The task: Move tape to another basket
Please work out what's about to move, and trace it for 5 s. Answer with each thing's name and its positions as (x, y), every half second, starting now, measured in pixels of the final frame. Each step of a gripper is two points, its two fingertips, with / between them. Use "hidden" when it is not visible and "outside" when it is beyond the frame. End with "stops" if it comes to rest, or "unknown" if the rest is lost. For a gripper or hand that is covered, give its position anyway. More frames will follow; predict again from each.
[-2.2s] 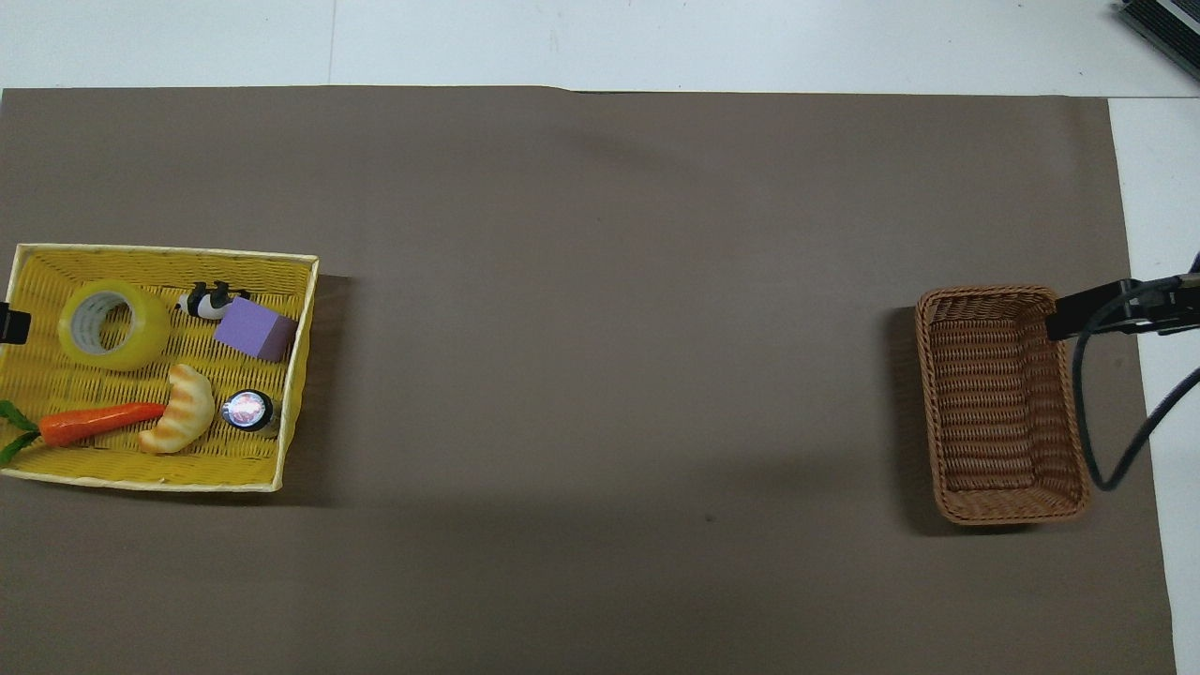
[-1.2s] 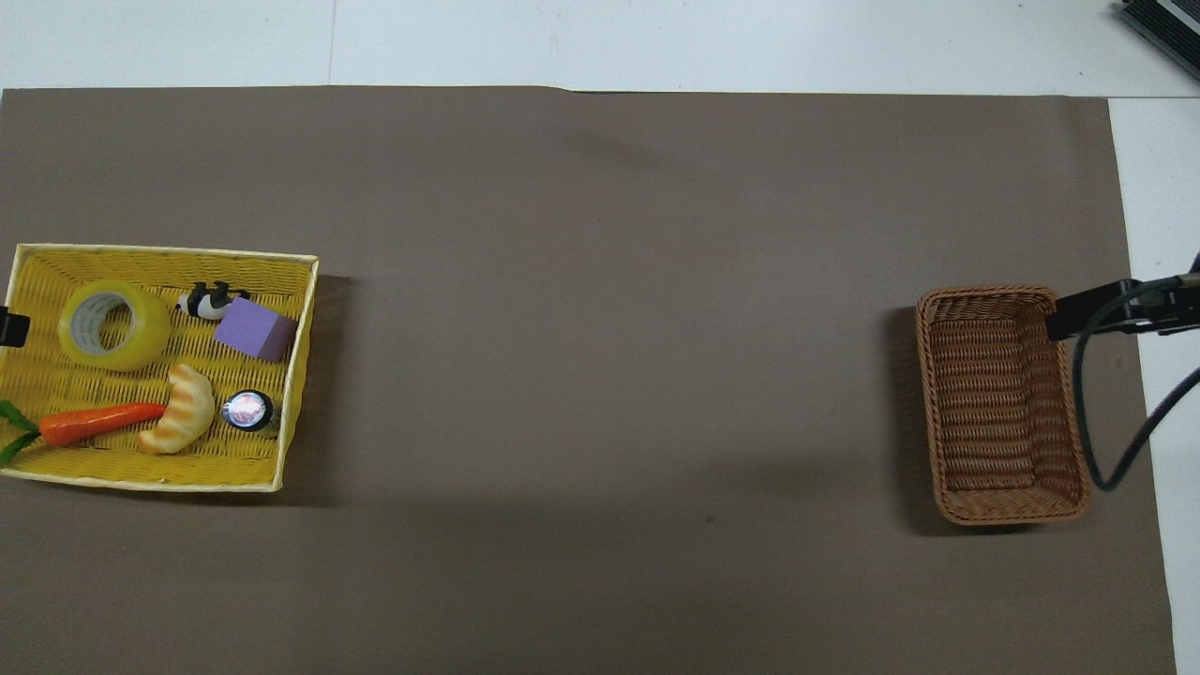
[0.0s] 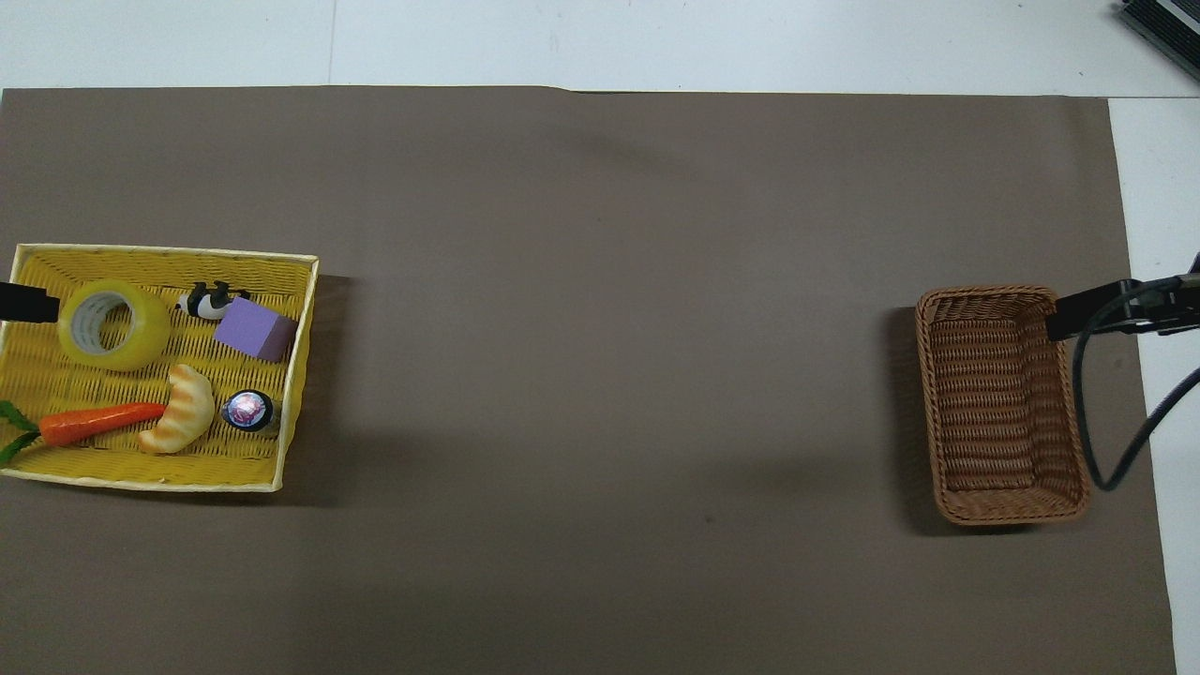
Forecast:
yellow tape roll: (114, 326) (114, 326) (114, 326) (114, 326) (114, 326) (116, 326) (119, 325) (122, 317) (138, 310) (221, 303) (317, 301)
robot's left gripper: (50, 307)/outside (52, 311)/outside (75, 309)/outside (80, 305)/(0, 297) (85, 303)/(12, 293) (102, 306)/(41, 299) (94, 311)/(74, 308) (84, 305)/(68, 303) (87, 297)/(70, 294) (215, 291)/(199, 290) (335, 294)/(320, 296)

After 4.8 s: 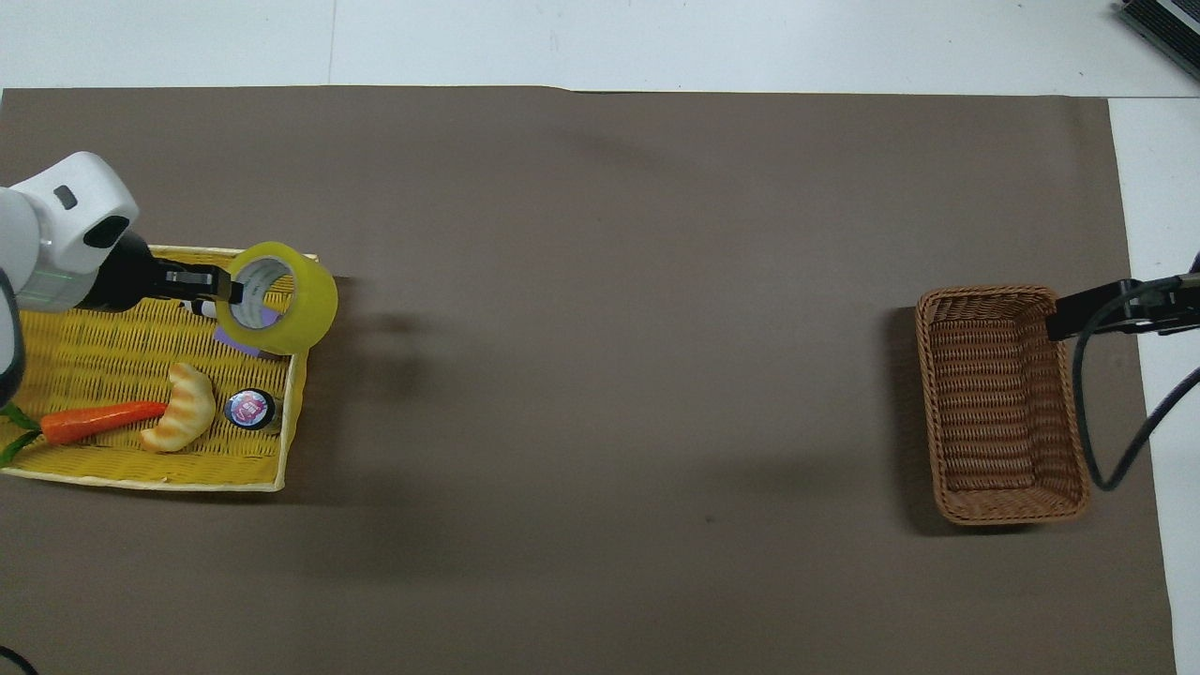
yellow tape roll: (276, 300) (407, 304) (434, 311) (457, 318) (485, 328) (511, 335) (535, 337) (544, 337) (552, 336) (550, 330) (557, 341)
robot's left gripper: (306, 291)/(291, 293) (381, 301)/(366, 303) (408, 309)/(393, 311) (428, 315)/(412, 317) (465, 327)/(449, 329) (500, 333)/(483, 335) (503, 333)/(486, 335) (513, 333)/(497, 335) (520, 330)/(494, 333) (509, 307)/(435, 317) (365, 288)/(282, 290)
robot's right gripper: (1159, 322)/(1056, 327) (1149, 321)/(1047, 327) (1063, 316)/(973, 323) (863, 298)/(790, 306) (745, 320)/(685, 317) (648, 344)/(594, 331) (611, 345)/(555, 331) (585, 344)/(557, 334) (581, 342)/(561, 334) (568, 338)/(568, 338) (578, 359)/(578, 359)

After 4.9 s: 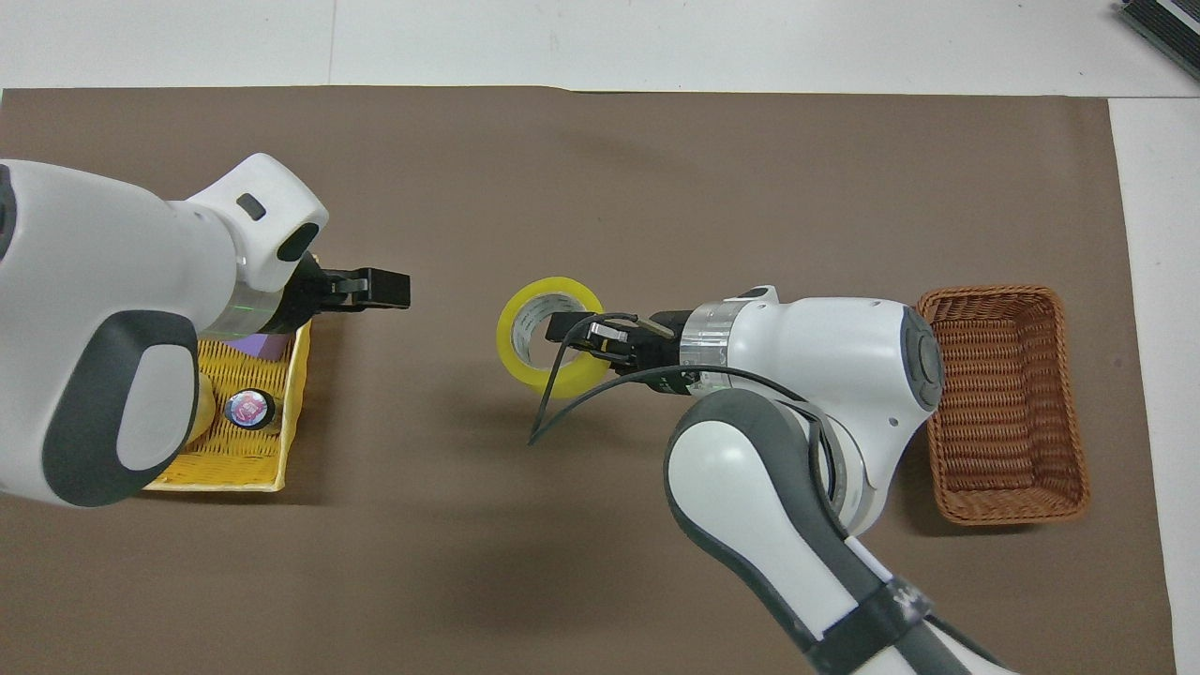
yellow tape roll: (553, 337) (573, 356) (721, 346) (853, 337) (957, 337) (1011, 371) (997, 387) (1002, 396) (1014, 399) stops
robot's left gripper: (391, 292)/(310, 297) (187, 251)/(98, 246) (49, 255)/outside (52, 259)/outside (50, 261)/outside (61, 269)/outside (33, 278)/outside (30, 289)/outside stops
robot's right gripper: (575, 353)/(575, 353) (635, 369)/(635, 369) (762, 354)/(762, 354) (864, 344)/(864, 344) (979, 344)/(979, 344) (1033, 377)/(1033, 377) (1032, 391)/(996, 388) (1058, 391)/(986, 387) (1086, 396)/(1007, 402) (1076, 339)/(990, 342) (1089, 260)/(998, 256)

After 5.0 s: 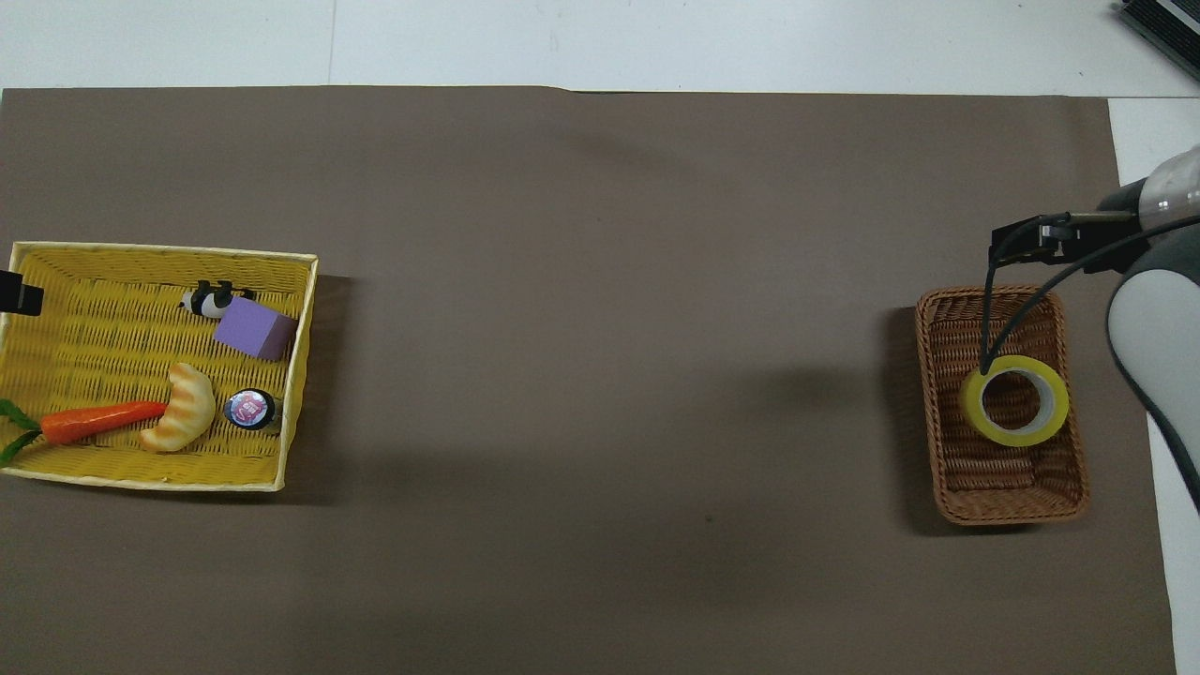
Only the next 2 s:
robot's right gripper: (1087, 261)/(997, 256) (1145, 274)/(1045, 282) (1145, 282)/(1043, 293) (1153, 296)/(1051, 306) (1160, 319)/(1057, 330)

